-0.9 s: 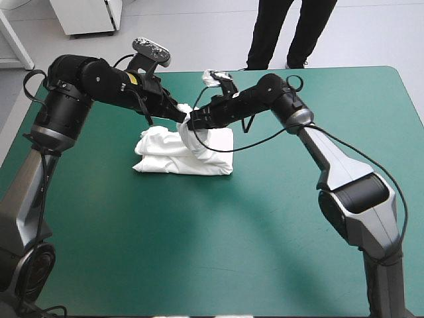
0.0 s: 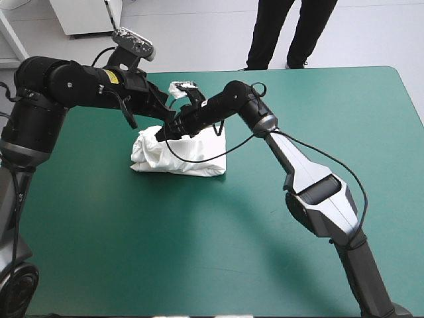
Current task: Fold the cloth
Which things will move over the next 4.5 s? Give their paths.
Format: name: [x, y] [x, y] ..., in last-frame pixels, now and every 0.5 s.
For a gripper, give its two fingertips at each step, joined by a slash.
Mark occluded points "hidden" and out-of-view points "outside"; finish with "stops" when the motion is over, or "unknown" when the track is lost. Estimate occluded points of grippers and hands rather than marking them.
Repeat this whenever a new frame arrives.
white cloth: [180, 151] [180, 152] [180, 152] [180, 152] [180, 152] [181, 152] [205, 148] [275, 139] [313, 147] [351, 154]
left gripper: [174, 119]/[169, 98] [166, 118]/[161, 93] [162, 117]/[158, 92] [162, 117]/[161, 93] [163, 117]/[164, 95] [165, 117]/[168, 96] [165, 117]/[170, 97] [164, 118]/[170, 97] [161, 120]/[169, 97] [159, 122]/[168, 97]
right gripper: [156, 140]/[157, 134] [193, 113]/[191, 105] [219, 129]/[213, 117] [223, 148]/[216, 134] [216, 152]/[211, 136] [214, 154]/[208, 137] [241, 151]/[229, 135] [313, 142]/[297, 124] [351, 151]/[338, 128] [389, 159]/[379, 132]

